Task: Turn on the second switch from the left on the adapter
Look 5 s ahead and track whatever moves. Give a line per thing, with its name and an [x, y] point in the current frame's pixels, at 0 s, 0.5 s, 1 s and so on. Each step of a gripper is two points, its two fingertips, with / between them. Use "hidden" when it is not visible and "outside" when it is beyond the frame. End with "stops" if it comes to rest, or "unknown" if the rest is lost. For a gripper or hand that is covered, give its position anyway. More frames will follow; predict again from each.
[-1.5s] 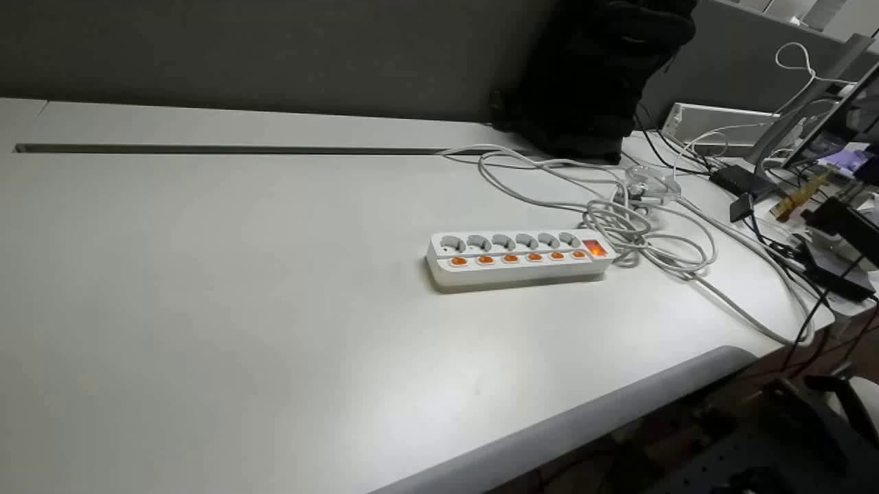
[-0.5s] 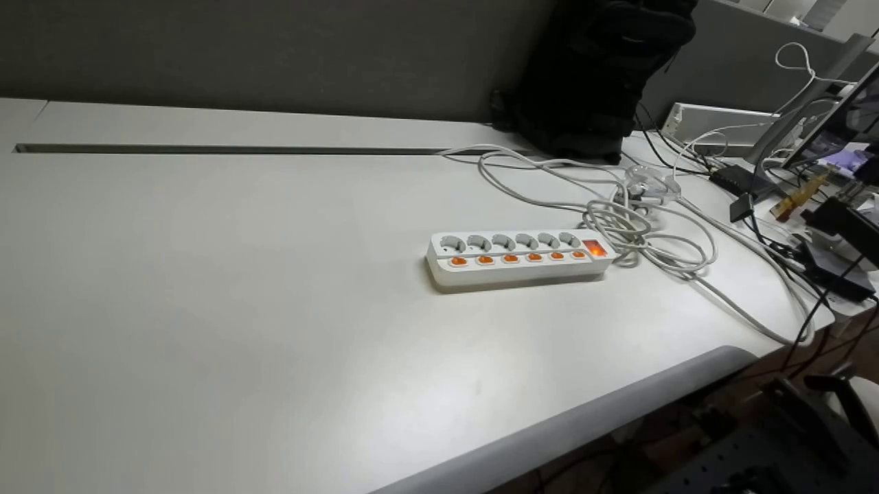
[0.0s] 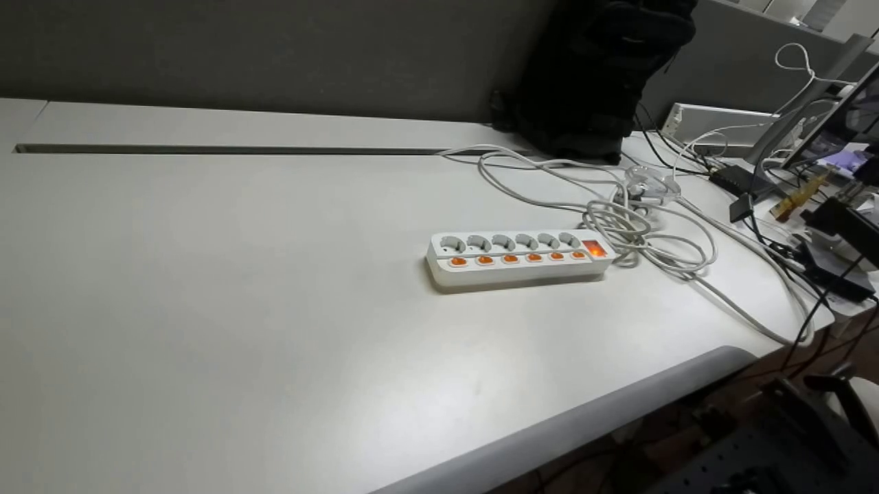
black robot gripper: outside outside [501, 123]/[532, 123] [504, 133]/[529, 133] [509, 148]/[526, 149] [513, 164]/[522, 165] [511, 196]/[518, 197] [497, 234]/[504, 234] [494, 253]/[501, 253] [489, 258]/[496, 258] [485, 262]/[492, 262]

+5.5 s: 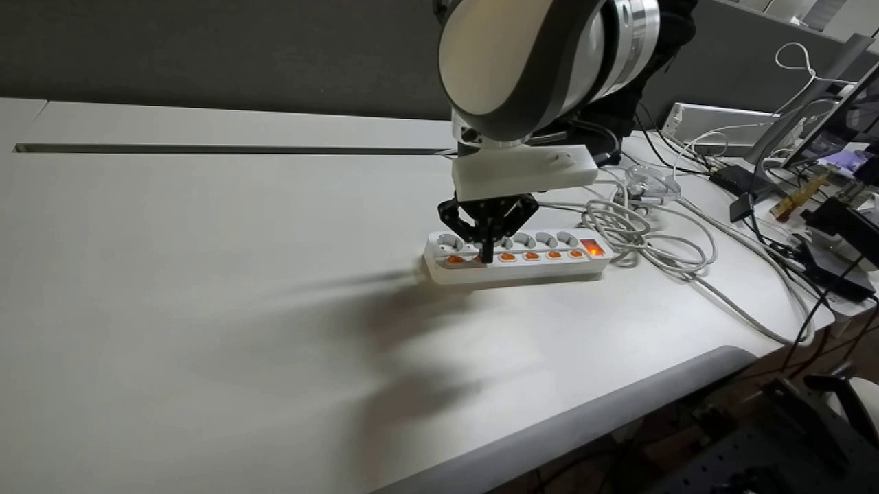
white power strip with orange switches: [515, 257] [515, 257] [510, 258] [502, 261] [493, 263] stops
black robot gripper: [483, 263]/[490, 263] [489, 262]/[495, 262] [483, 265]/[490, 265] [474, 268]/[481, 268] [463, 270]/[470, 270] [457, 267]/[463, 267] [445, 261]/[452, 262] [447, 264]/[454, 266] [449, 268]/[456, 269] stops

